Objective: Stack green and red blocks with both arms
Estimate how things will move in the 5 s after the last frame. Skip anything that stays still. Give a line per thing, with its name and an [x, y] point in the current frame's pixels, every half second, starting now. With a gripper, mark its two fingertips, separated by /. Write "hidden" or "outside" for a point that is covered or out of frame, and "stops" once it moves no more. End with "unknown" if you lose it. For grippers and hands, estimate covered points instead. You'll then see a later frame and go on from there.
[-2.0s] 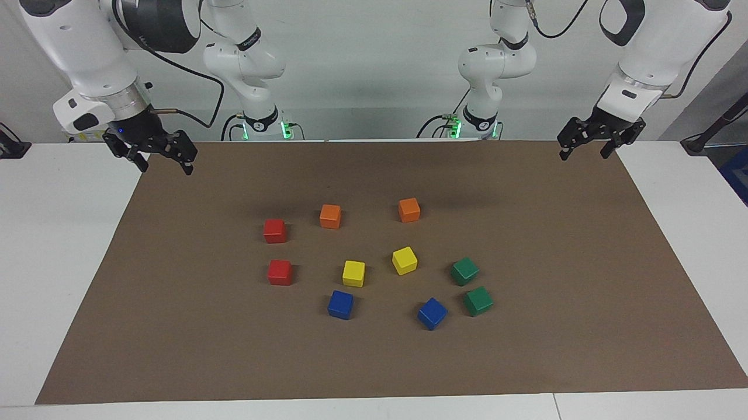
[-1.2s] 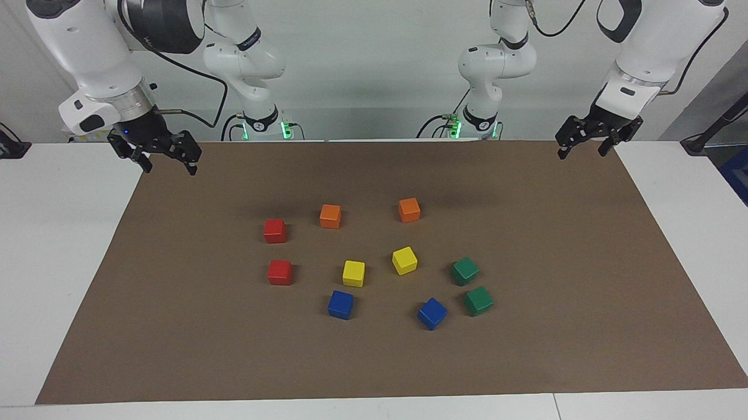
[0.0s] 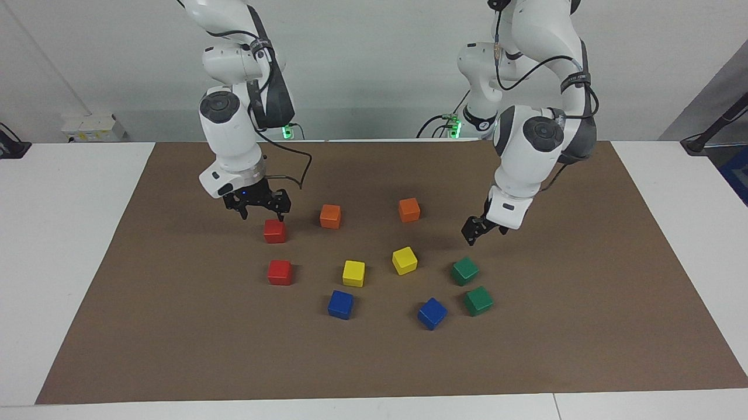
red block: [275, 231] [275, 231] [275, 231] [276, 231] [252, 235] [207, 240] [188, 248] [190, 255] stops
green block: [464, 271] [464, 271] [464, 271] [464, 271] [464, 272] [472, 270] [511, 258] [590, 236] [586, 243] [580, 249] [576, 252]
robot's left gripper: [472, 244]/[501, 233] [461, 268]/[486, 254] [455, 277]/[478, 261] [454, 281]/[476, 265] [453, 281]/[474, 266] [453, 279]/[467, 270] [501, 257]/[517, 250] [580, 236]/[599, 234] [573, 246]/[591, 244] [567, 253]/[584, 251] [564, 254]/[583, 253]
robot's right gripper: [247, 218]/[280, 220] [252, 226]/[284, 228] [260, 232]/[291, 233] [264, 234]/[292, 236] [268, 235]/[286, 236] [189, 240]/[209, 239] [182, 250]/[202, 249] [183, 257]/[202, 256] [186, 259]/[205, 258] [179, 257]/[209, 256] [167, 246]/[202, 245]

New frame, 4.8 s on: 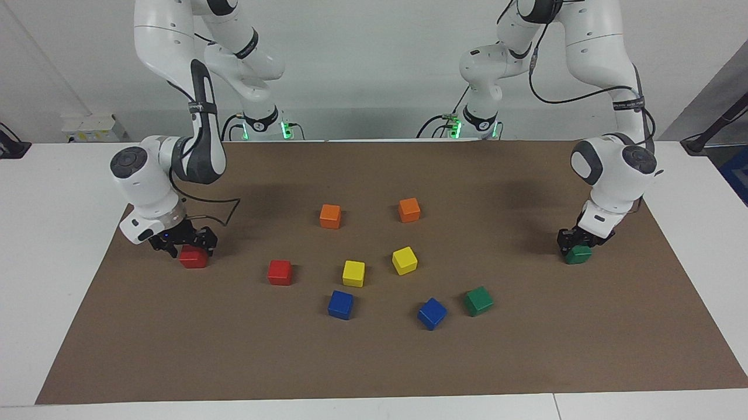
red block: [279, 272] [279, 272] [279, 272] [279, 272] [279, 272] [279, 272] [274, 273] [230, 256] [180, 242] stops
green block: [478, 301] [478, 301] [478, 301] [478, 301] [478, 301] [478, 301] [477, 302] [477, 301] [488, 296] [558, 265] [598, 249]
robot's left gripper: [565, 254]/[583, 252] [565, 250]/[596, 248] [550, 253]/[581, 246] [490, 286]/[519, 275] [485, 304]/[512, 289] [469, 315]/[495, 300] [466, 317]/[492, 303] [471, 313]/[487, 304] [475, 308]/[491, 299] [549, 272]/[567, 267] [593, 253]/[613, 253]
robot's right gripper: [176, 255]/[209, 254] [163, 238]/[201, 236] [222, 246]/[261, 246] [249, 260]/[285, 261] [258, 262]/[292, 263] [260, 267]/[293, 269] [266, 272]/[286, 273] [228, 254]/[248, 256] [168, 238]/[190, 238] [169, 245]/[190, 245] [175, 246]/[195, 246]

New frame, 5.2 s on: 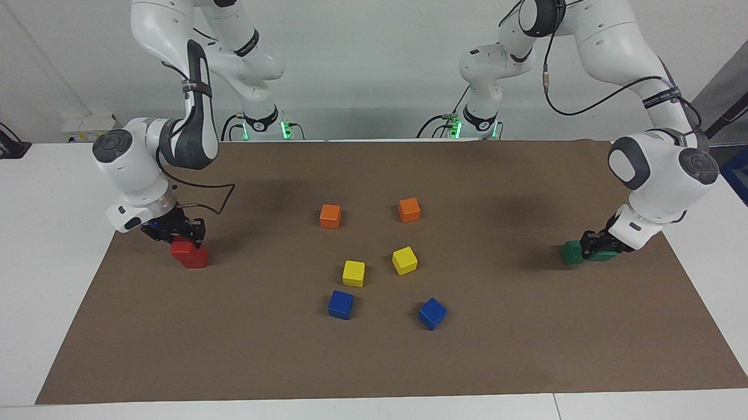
green block: [601, 249] [593, 243] [594, 243] [589, 243] stops
robot's left gripper: [587, 256]/[606, 256] [578, 249]/[597, 250] [580, 250]/[600, 250] [575, 250]/[594, 250] [572, 250]/[597, 251] [573, 248]/[606, 248] [593, 225]/[629, 224] [588, 193]/[625, 189] [585, 180]/[621, 176] [573, 163]/[611, 161] [571, 160]/[609, 157]
robot's right gripper: [177, 246]/[197, 246] [179, 243]/[199, 243] [178, 243]/[198, 243] [178, 243]/[197, 243] [178, 243]/[198, 243] [177, 245]/[197, 245] [178, 245]/[197, 245] [178, 245]/[198, 244] [171, 243]/[202, 243] [161, 243]/[196, 243] [142, 212]/[183, 212]

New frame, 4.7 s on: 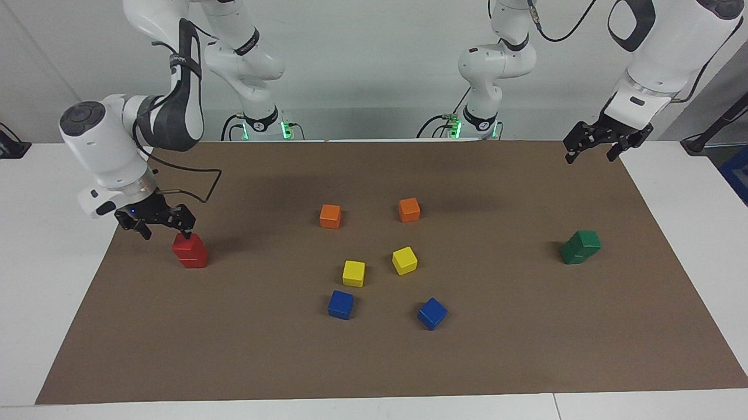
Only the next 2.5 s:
robot's right gripper: [149, 236]/[186, 236] [142, 182]/[185, 182] [139, 166]/[183, 166] stops

